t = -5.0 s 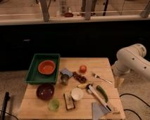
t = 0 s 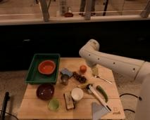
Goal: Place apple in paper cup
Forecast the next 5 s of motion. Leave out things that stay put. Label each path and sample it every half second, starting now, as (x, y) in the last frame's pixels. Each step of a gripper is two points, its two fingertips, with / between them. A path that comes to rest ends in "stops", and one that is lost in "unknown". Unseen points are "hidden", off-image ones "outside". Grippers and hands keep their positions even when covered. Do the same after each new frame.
red apple: (83, 69) (83, 69) (83, 69) (83, 69) (83, 69) (83, 69) (83, 69) (83, 69) (83, 69) (82, 68) (81, 66)
robot's right gripper: (95, 74)/(86, 62) (95, 73)/(86, 61) (95, 72)/(85, 61) (94, 71)/(85, 61) (92, 72)/(82, 62) (90, 72)/(80, 63) (89, 72)/(79, 63) (87, 73)/(77, 64) (83, 71)/(79, 68) (80, 68)/(80, 68) (79, 66)/(78, 66)

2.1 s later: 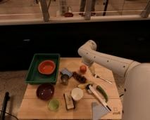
red apple: (83, 69) (83, 69) (83, 69) (83, 69) (83, 69) (82, 68) (81, 66) (82, 69) (83, 71) (83, 73) (84, 75)
robot's right gripper: (91, 72)/(81, 62) (90, 72)/(80, 63) (88, 72)/(79, 63) (86, 73)/(77, 65) (82, 71)/(79, 68) (80, 68)/(79, 67) (78, 66)/(78, 65) (78, 64)/(78, 64) (79, 68)/(78, 67) (79, 70)/(78, 70) (79, 74)/(78, 74)

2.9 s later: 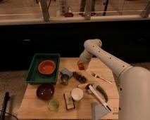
red apple: (81, 66) (82, 68) (83, 70) (83, 72) (84, 74) (84, 76) (85, 79) (86, 81) (86, 83) (87, 85) (87, 87)
robot's right gripper: (79, 66)/(78, 66) (78, 64)/(78, 64) (78, 67)/(78, 66) (78, 70)/(78, 69) (79, 74)/(78, 73) (81, 76)/(80, 76) (82, 79)/(81, 79) (84, 82)/(83, 81) (84, 83)/(84, 83) (84, 85)/(83, 85) (84, 87)/(83, 87)

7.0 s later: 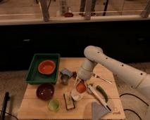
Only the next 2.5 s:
red apple: (81, 88) (78, 87) (77, 91) (76, 95) stops
robot's right gripper: (81, 90)/(72, 87) (85, 91)/(68, 85) (86, 91)/(69, 85) (88, 90)/(71, 83) (93, 87)/(78, 77) (102, 83)/(89, 70)

